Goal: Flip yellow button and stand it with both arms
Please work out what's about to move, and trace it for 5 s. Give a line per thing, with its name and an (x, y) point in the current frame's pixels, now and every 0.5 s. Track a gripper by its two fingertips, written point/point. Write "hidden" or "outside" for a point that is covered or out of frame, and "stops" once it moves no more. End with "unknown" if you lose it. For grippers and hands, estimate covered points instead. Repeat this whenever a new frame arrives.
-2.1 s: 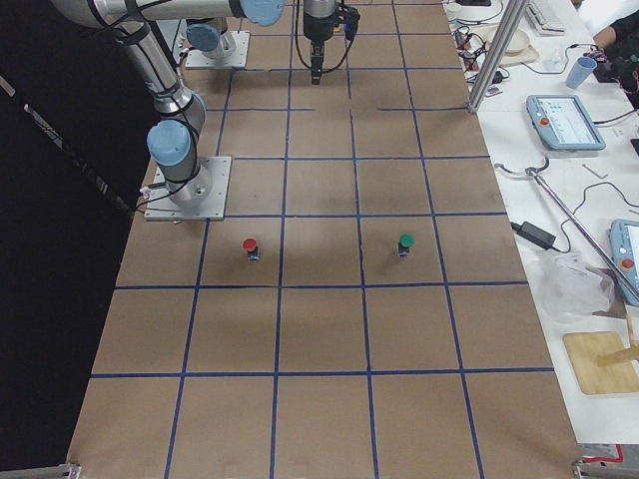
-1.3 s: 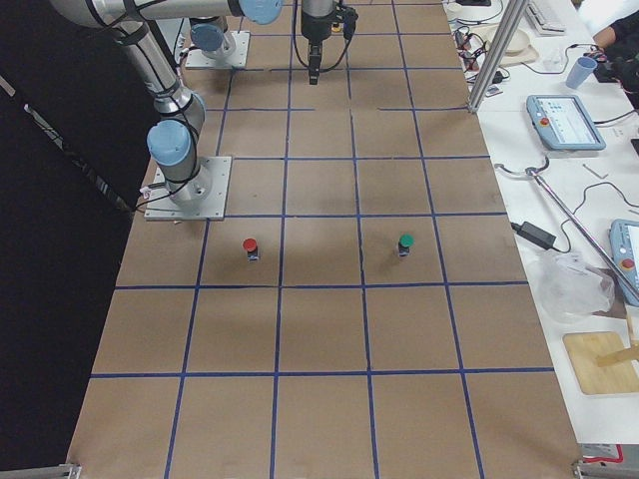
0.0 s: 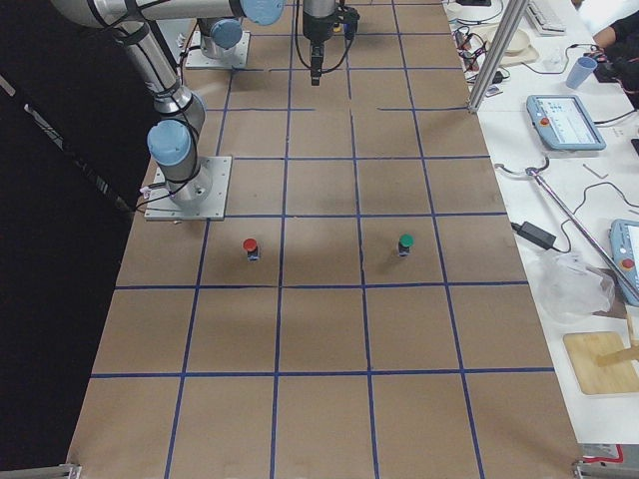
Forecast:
robot's left gripper: outside/(344, 6) (344, 10)/(337, 19) (342, 13)/(336, 21) (342, 14)/(338, 20) (343, 14)/(339, 20) (341, 14)/(337, 21) (341, 14)/(337, 20) (340, 14)/(337, 18) (339, 12)/(336, 15) (327, 18)/(326, 18) (325, 25)/(324, 20)
robot's right gripper: (316, 64)/(315, 85) (316, 64)/(315, 85) (316, 64)/(314, 85) (316, 64)/(315, 85) (316, 64)/(314, 85) (315, 65)/(314, 86) (315, 65)/(314, 86) (315, 65)/(313, 86) (315, 66)/(313, 86) (317, 67)/(313, 88) (328, 57)/(313, 80)

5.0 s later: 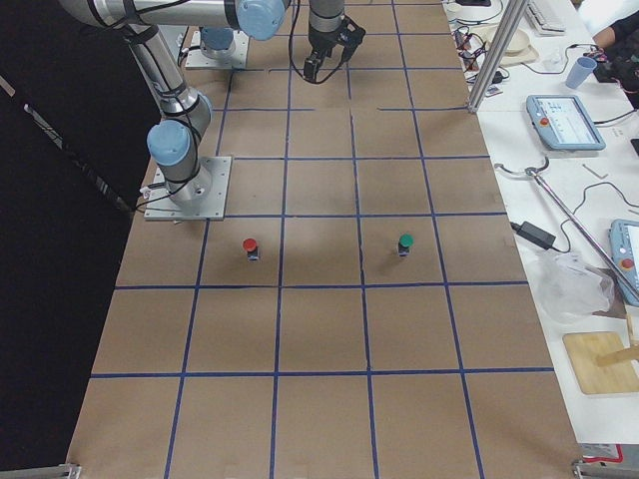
robot's left gripper: (324, 25)/(324, 20) (319, 19)/(320, 9) (315, 15)/(316, 3) (315, 11)/outside (315, 10)/outside (315, 8)/outside (316, 8)/outside (315, 8)/outside (315, 8)/outside (315, 9)/outside (315, 13)/outside
robot's right gripper: (328, 57)/(313, 80) (336, 42)/(312, 59) (339, 27)/(309, 35) (339, 28)/(309, 31) (336, 22)/(306, 24) (331, 15)/(301, 17) (330, 9)/(300, 11) (328, 8)/(301, 10) (322, 8)/(309, 9) stops

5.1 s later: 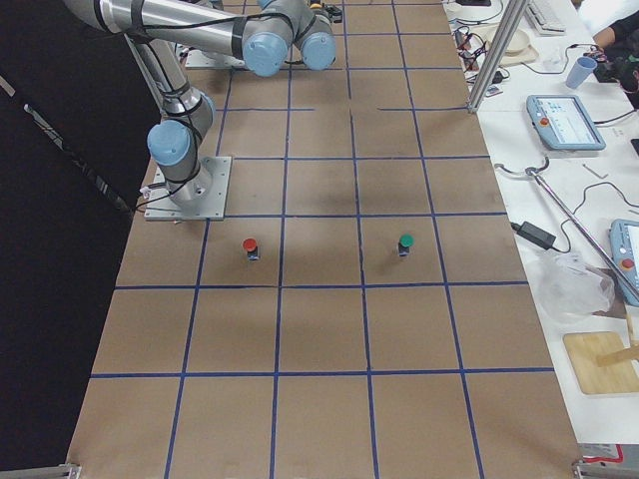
yellow push button: (316, 9) (308, 39) (305, 69) (312, 100) (318, 130) (322, 157) (328, 179) (333, 200) (339, 220) (333, 238) (333, 243)
robot's left gripper: (316, 13)/outside (324, 23)/(329, 8) (324, 20)/(331, 22) outside/(339, 10) outside outside outside outside stops
robot's right gripper: (323, 9)/(309, 9) (321, 34)/(308, 37) (320, 67)/(309, 73) (321, 100)/(312, 108) (323, 124)/(317, 134) (326, 145)/(327, 156) (325, 182)/(332, 193) (331, 202)/(341, 210) (334, 215)/(346, 222) (327, 234)/(340, 239) (326, 241)/(339, 245)

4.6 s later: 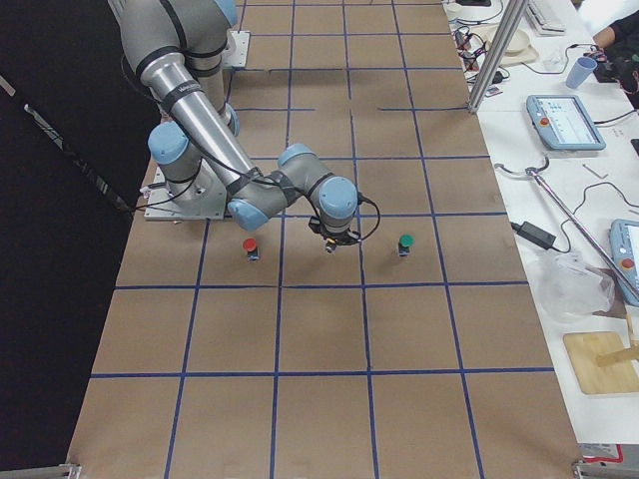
robot's right gripper: (326, 238)/(339, 242) (327, 241)/(340, 244) (328, 242)/(341, 245) (324, 239)/(350, 245) (325, 228)/(353, 239) (328, 193)/(348, 215) (324, 154)/(324, 181) (323, 112)/(313, 135) (321, 72)/(311, 93) (311, 63)/(302, 83) (310, 70)/(301, 89)

